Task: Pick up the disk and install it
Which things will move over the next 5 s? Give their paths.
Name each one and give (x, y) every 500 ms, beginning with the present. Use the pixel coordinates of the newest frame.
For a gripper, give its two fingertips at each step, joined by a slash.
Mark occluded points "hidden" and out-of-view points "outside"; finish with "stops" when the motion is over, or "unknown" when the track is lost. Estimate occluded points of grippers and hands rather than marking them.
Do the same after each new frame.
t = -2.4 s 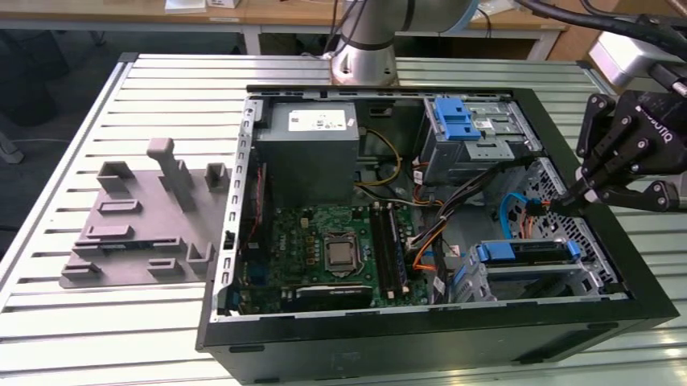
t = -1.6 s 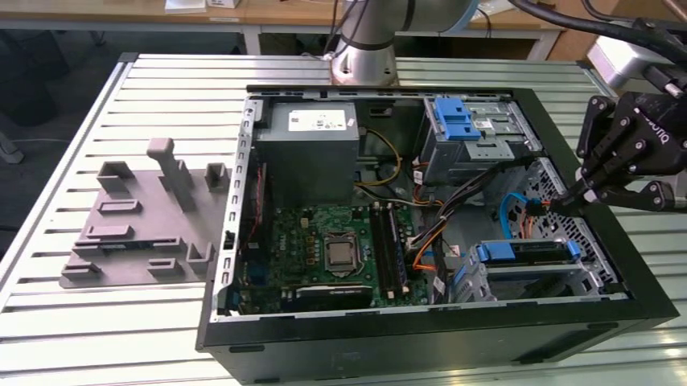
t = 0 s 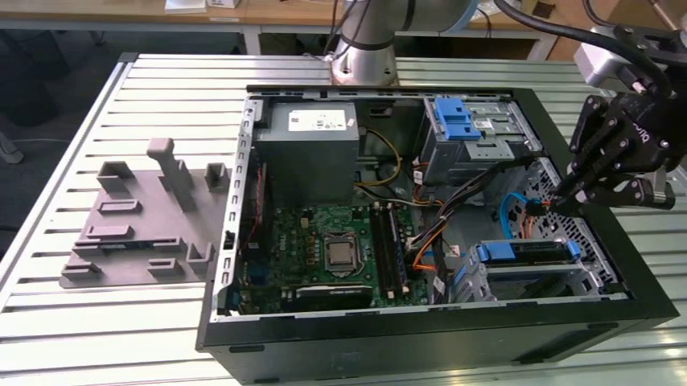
gripper: (562, 195)/(565, 206) (559, 195)/(562, 205) (556, 189)/(560, 205) (555, 192)/(560, 206) (555, 193)/(560, 208) (556, 198)/(558, 203) (555, 198)/(557, 202) (555, 201)/(557, 205) (558, 206)/(559, 210) stops

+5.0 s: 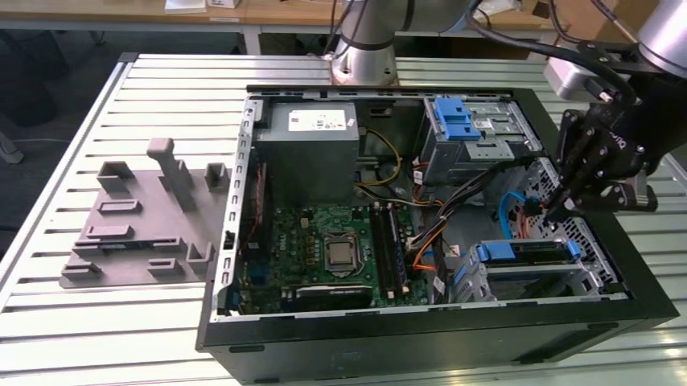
gripper: (554, 210)/(557, 214) (553, 213)/(555, 218) (555, 220)/(557, 224) (554, 221)/(557, 226) (553, 225)/(555, 230) (552, 228)/(554, 233) (554, 232)/(556, 237) (552, 232)/(554, 237) stops

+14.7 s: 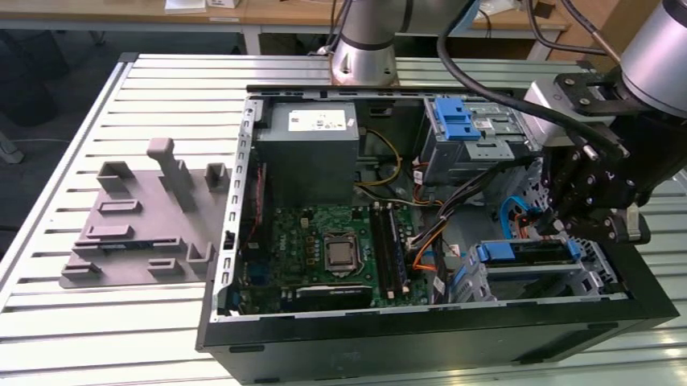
gripper: (545, 230)/(545, 231) (546, 230)/(546, 230) (546, 229)/(547, 230) (547, 229)/(547, 229) (547, 229)/(547, 229) (544, 228)/(544, 229) (544, 224)/(544, 225) (545, 221)/(545, 221) (545, 216)/(545, 217) (532, 204)/(538, 217) (526, 197)/(536, 217)

